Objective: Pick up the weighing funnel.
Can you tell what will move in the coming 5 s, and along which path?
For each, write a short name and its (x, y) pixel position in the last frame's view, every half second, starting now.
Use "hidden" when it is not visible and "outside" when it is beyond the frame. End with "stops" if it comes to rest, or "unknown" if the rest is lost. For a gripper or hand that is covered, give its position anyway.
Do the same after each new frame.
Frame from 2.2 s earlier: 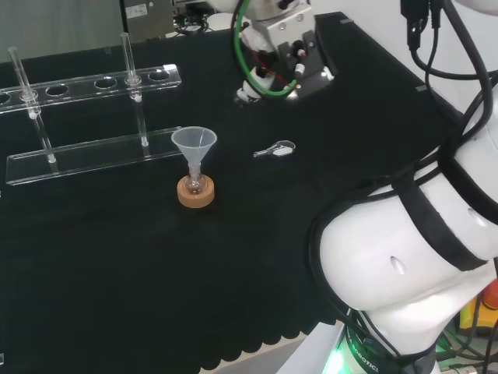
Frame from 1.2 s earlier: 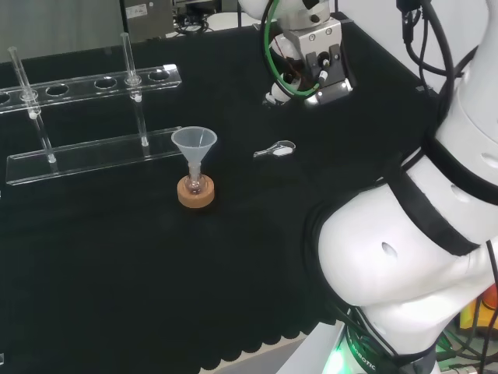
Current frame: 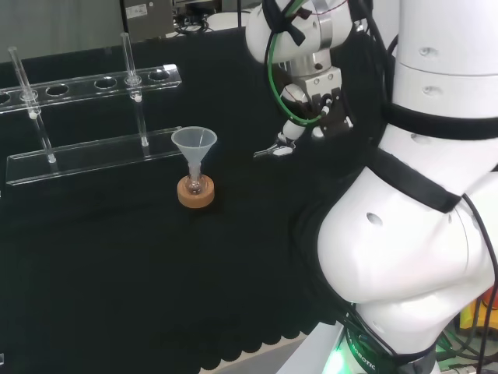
robot's hand: (288, 125) (287, 132) (289, 136) (289, 139) (285, 146) (286, 147) (288, 147) (286, 146) (283, 146) (275, 148) (280, 147)

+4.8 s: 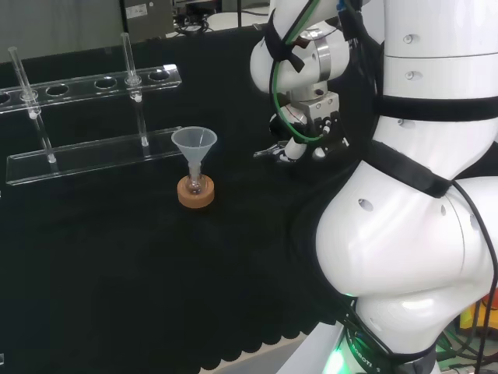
clear glass weighing funnel with white powder: (276, 149) (276, 149) (276, 149) (276, 149) (277, 149) (277, 150) (277, 150) (277, 150) (277, 150) (276, 147) (277, 137)

